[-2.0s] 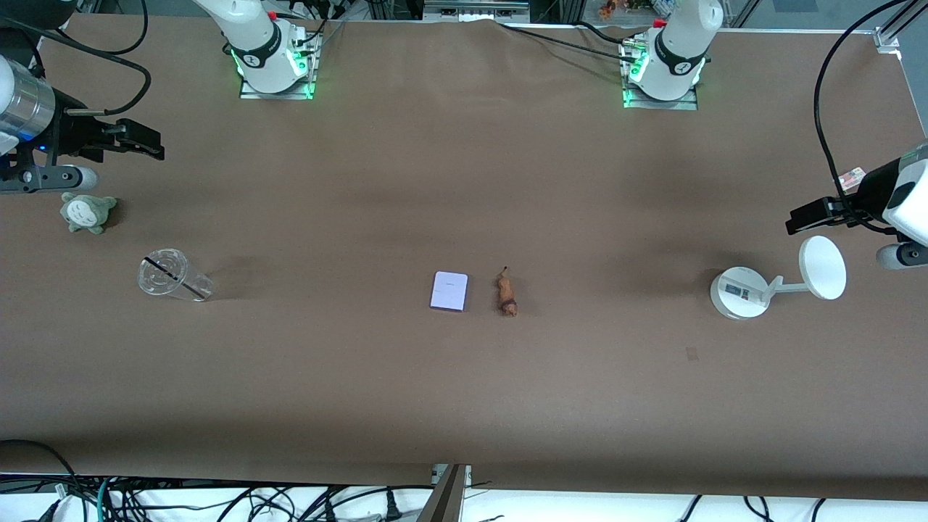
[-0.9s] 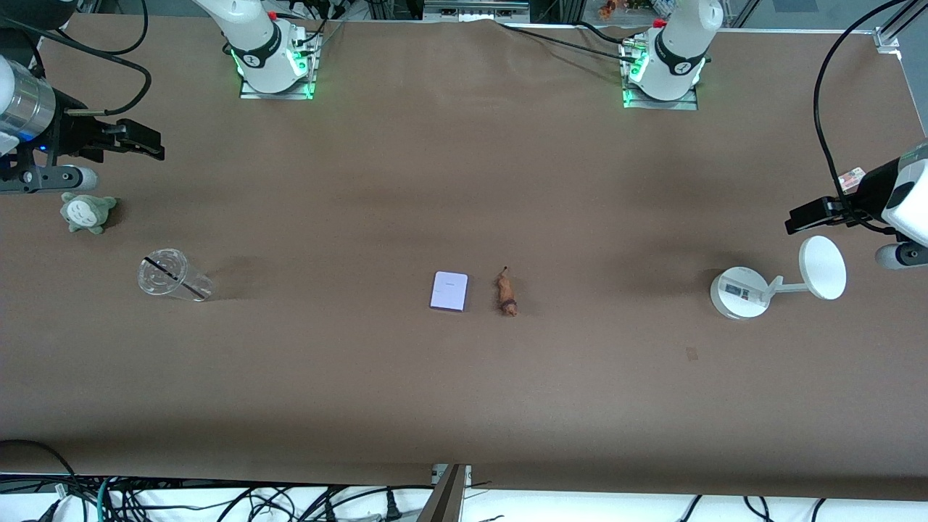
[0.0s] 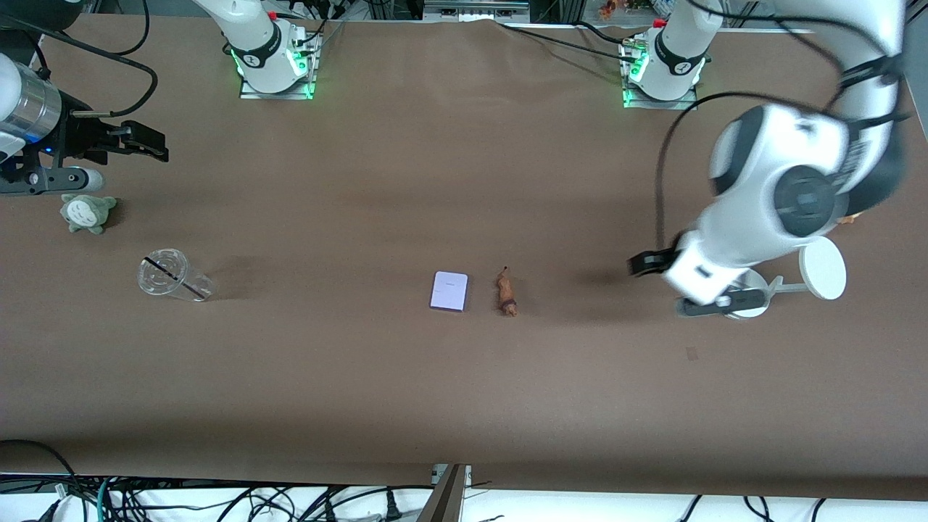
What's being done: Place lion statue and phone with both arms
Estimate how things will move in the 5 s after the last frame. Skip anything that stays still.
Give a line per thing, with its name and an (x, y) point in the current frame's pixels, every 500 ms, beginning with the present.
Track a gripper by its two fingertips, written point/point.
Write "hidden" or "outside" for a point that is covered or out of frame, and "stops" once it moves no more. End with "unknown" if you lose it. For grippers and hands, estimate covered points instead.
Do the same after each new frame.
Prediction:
brown lion statue: (506, 293) (506, 293) hidden hidden hidden hidden hidden hidden hidden (695, 293) (694, 291)
robot's left gripper: (643, 270)/(692, 264) (535, 296)/(578, 288) (491, 293)/(530, 286) (486, 294)/(524, 288) (492, 301)/(522, 296) (507, 307)/(522, 305) (586, 326)/(602, 326) (660, 308)/(676, 308) (686, 302)/(702, 302) stops
robot's right gripper: (108, 159)/(164, 156) (110, 159)/(165, 157) (110, 159)/(165, 157) (110, 160)/(165, 157) (110, 160)/(165, 157) (110, 160)/(165, 157) (110, 160)/(165, 157) (152, 173)/(207, 169) (257, 208)/(309, 205) (334, 252)/(379, 250) (388, 281)/(429, 281)

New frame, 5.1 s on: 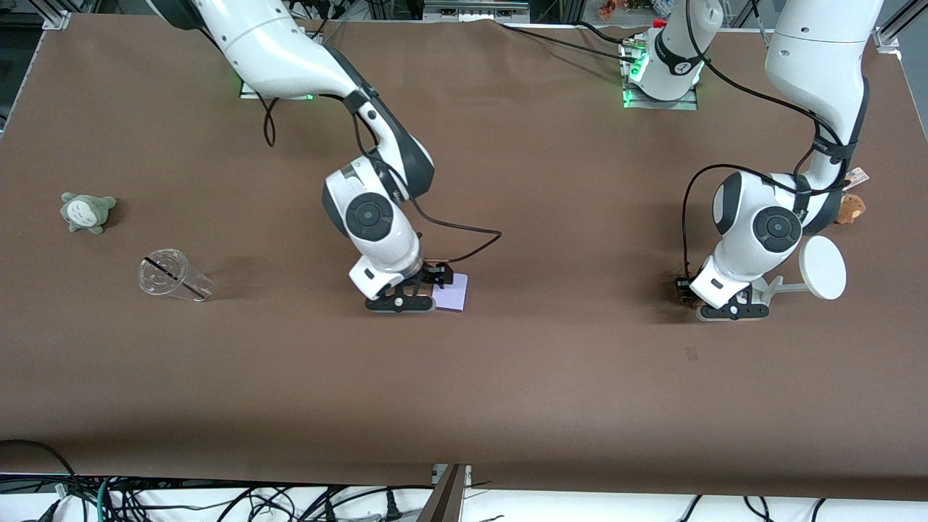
lavender folded phone: (450, 291) (450, 291) (450, 291) (450, 291) (449, 292) (442, 294) (428, 295) (369, 293) (310, 291) (278, 291) (267, 292)
robot's left gripper: (685, 299)/(702, 299) (679, 290)/(720, 290) (695, 284)/(743, 280) (776, 251)/(830, 241) (809, 214)/(865, 205) (798, 205)/(854, 197) stops
robot's right gripper: (400, 284)/(439, 284) (423, 289)/(462, 289) (427, 293)/(465, 294) (428, 294)/(465, 295) (429, 293)/(466, 294) (432, 294)/(463, 295) (414, 297)/(448, 299) (352, 296)/(390, 294) (284, 296)/(322, 290) (237, 295)/(273, 287) (232, 299)/(266, 292)

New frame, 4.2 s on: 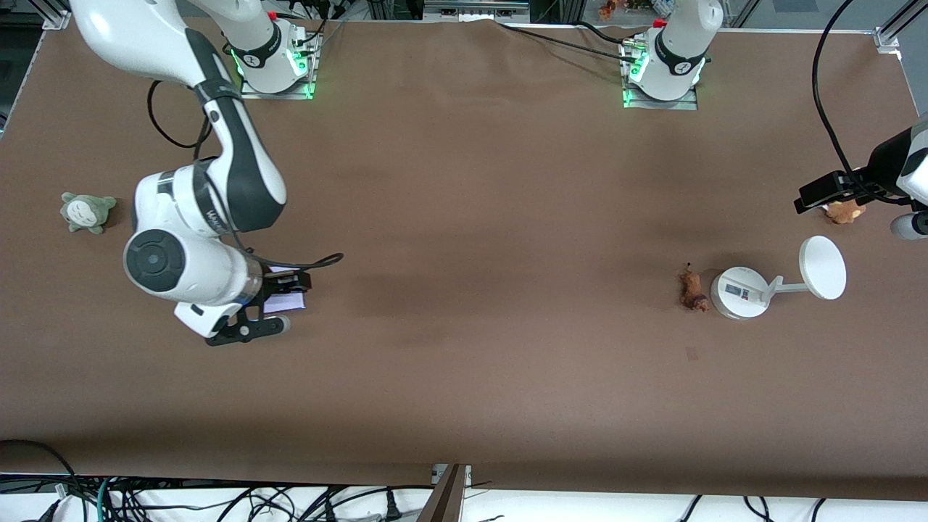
lavender folded phone: (284, 290) (273, 292) (262, 293) (252, 294) stops
robot's right gripper: (262, 295)/(300, 287) (230, 296)/(266, 288) (232, 301)/(265, 294) (236, 299)/(268, 292) (233, 299)/(265, 293) (231, 299)/(264, 292) (225, 301)/(262, 294) (200, 280)/(241, 272) (146, 224)/(196, 217) (111, 195)/(167, 188) (111, 183)/(168, 176)

